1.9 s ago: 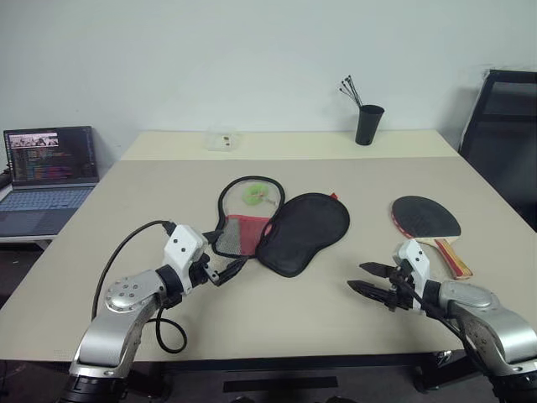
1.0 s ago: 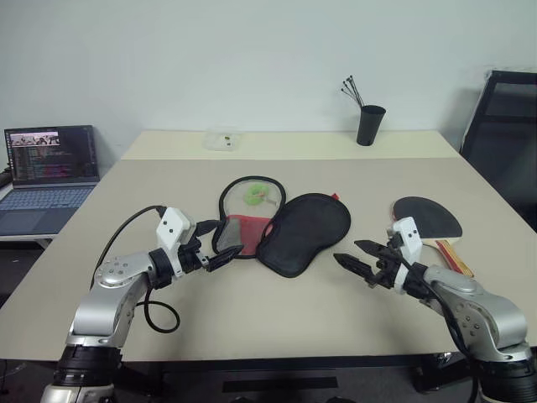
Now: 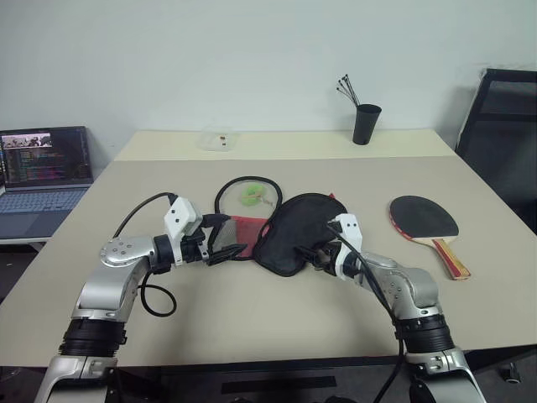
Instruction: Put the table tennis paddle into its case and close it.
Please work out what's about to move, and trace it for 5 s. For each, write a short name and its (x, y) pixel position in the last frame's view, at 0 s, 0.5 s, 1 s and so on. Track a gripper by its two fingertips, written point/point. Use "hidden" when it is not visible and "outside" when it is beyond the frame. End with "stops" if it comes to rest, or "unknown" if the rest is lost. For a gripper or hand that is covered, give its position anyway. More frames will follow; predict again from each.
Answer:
table tennis paddle: (430, 227) (430, 227) (430, 227) (430, 227) (430, 227) (430, 227) (430, 227) (430, 227) (430, 227) (427, 217) (384, 208)
red and black paddle case: (279, 226) (281, 226) (301, 240) (307, 236) (313, 231) stops
green plush zipper charm: (255, 194) (255, 194) (268, 204) (270, 205) stops
left gripper: (231, 217)/(248, 245) (230, 226)/(245, 254) (233, 228)/(250, 257) (239, 228)/(256, 258) (245, 228)/(261, 259) (250, 229)/(265, 259) (260, 225)/(274, 257) (269, 225)/(281, 258) (276, 223)/(286, 257) (270, 228)/(281, 262) (267, 232)/(278, 266)
right gripper: (311, 240)/(295, 249) (313, 246)/(310, 250) (338, 260)/(336, 264) (351, 251)/(349, 255) (364, 243)/(362, 246) (385, 217)/(371, 232) (422, 217)/(405, 238) (435, 225)/(418, 243) (440, 233)/(420, 246) (438, 232)/(425, 240) (394, 228)/(386, 233)

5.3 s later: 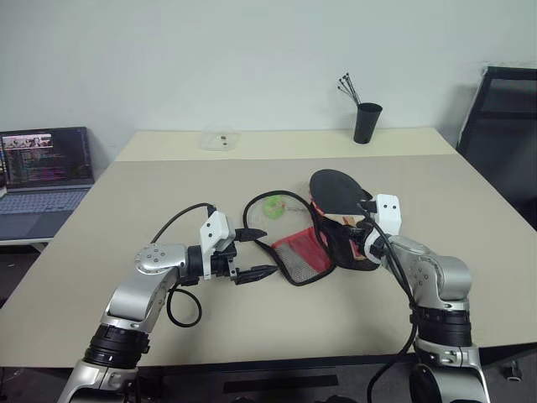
table tennis paddle: (343, 204) (345, 212) (345, 216) (344, 218) (344, 218) (344, 218) (344, 218) (344, 218) (343, 218) (337, 219) (322, 222)
red and black paddle case: (312, 232) (312, 232) (312, 232) (312, 232) (313, 231) (326, 225) (342, 218) (342, 221) (341, 224) (336, 224) (321, 228)
green plush zipper charm: (273, 207) (273, 207) (273, 207) (273, 207) (273, 207) (273, 207) (273, 207) (273, 207) (271, 207) (266, 208) (261, 209)
left gripper: (268, 233)/(279, 268) (268, 233)/(279, 267) (261, 233)/(274, 266) (242, 241)/(255, 264) (244, 244)/(249, 253) (286, 225)/(287, 229) (310, 212)/(311, 216) (282, 214)/(284, 217) (260, 215)/(262, 217) (260, 211)/(260, 213) (249, 230)/(250, 233)
right gripper: (352, 225)/(345, 230) (355, 231)/(347, 236) (351, 223)/(338, 231) (344, 212)/(323, 226) (345, 218)/(322, 237) (355, 220)/(331, 240) (366, 221)/(345, 238) (364, 225)/(352, 234) (360, 228)/(357, 232) (353, 232)/(350, 236) (333, 239)/(331, 242)

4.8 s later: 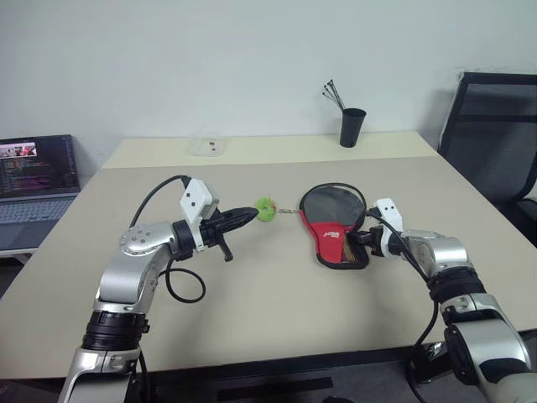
table tennis paddle: (335, 219) (302, 227) (282, 259) (292, 270) (292, 275) stops
red and black paddle case: (334, 224) (301, 233) (281, 269) (293, 283) (293, 288) stops
green plush zipper charm: (265, 209) (254, 210) (243, 217) (247, 229) (245, 232) (243, 232) stops
left gripper: (258, 210)/(258, 212) (237, 261)/(237, 264) (235, 290)/(235, 294) (230, 296)/(231, 300) (227, 295)/(228, 298) (228, 278)/(228, 282) (225, 255)/(227, 258) (230, 244)/(237, 250) (235, 232)/(247, 242) (240, 227)/(251, 235) (246, 230)/(251, 234)
right gripper: (349, 234)/(347, 238) (310, 245)/(307, 249) (290, 280)/(289, 285) (306, 290)/(305, 294) (305, 296)/(305, 301) (321, 290)/(310, 305) (321, 260)/(303, 284) (308, 260)/(290, 283) (295, 259)/(276, 282) (286, 258)/(267, 281) (284, 258)/(266, 280)

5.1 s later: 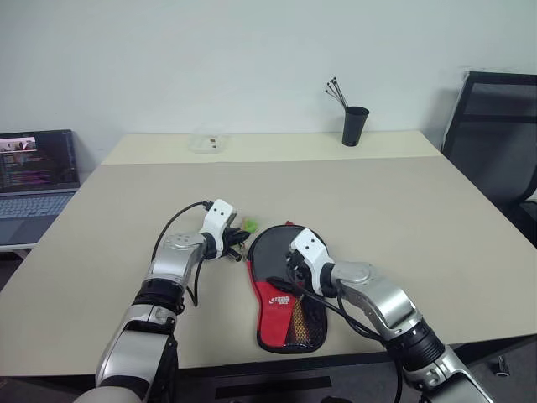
green plush zipper charm: (243, 228) (267, 207) hidden (337, 216) (336, 228) (334, 228) (334, 228) (334, 228) (334, 229) (340, 231) (355, 243)
left gripper: (247, 230)/(251, 234) (265, 209)/(268, 212) (305, 207)/(308, 212) (335, 216)/(336, 221) (344, 223)/(346, 234) (312, 199)/(320, 212) (279, 200)/(295, 223) (288, 224)/(302, 248) (292, 234)/(305, 256) (297, 238)/(310, 261) (305, 241)/(318, 266)
right gripper: (284, 258)/(266, 280) (284, 259)/(267, 280) (288, 259)/(270, 281) (288, 259)/(270, 281) (288, 259)/(270, 281) (292, 256)/(274, 279) (317, 234)/(297, 258) (346, 207)/(326, 223) (337, 219)/(325, 230) (337, 228)/(331, 234) (351, 242)/(348, 246)

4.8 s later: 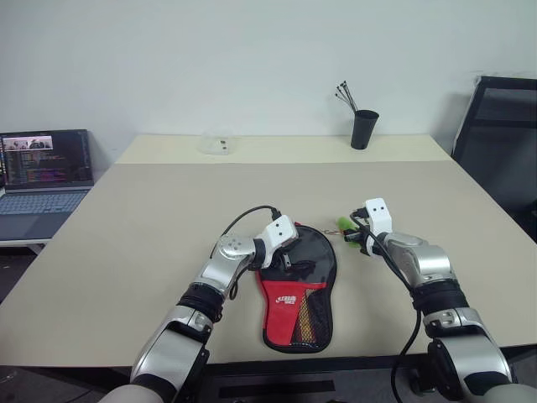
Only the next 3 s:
green plush zipper charm: (350, 232) (363, 260) (362, 299) (357, 332) (348, 352) (338, 372) (326, 395)
left gripper: (303, 240)/(315, 264) (308, 243)/(321, 269) (313, 246)/(326, 272) (317, 247)/(329, 273) stops
right gripper: (347, 231)/(343, 235) (359, 258)/(355, 261) (357, 297)/(354, 301) (353, 329)/(351, 338) (347, 344)/(347, 364) (340, 359)/(344, 391) (339, 361)/(347, 401)

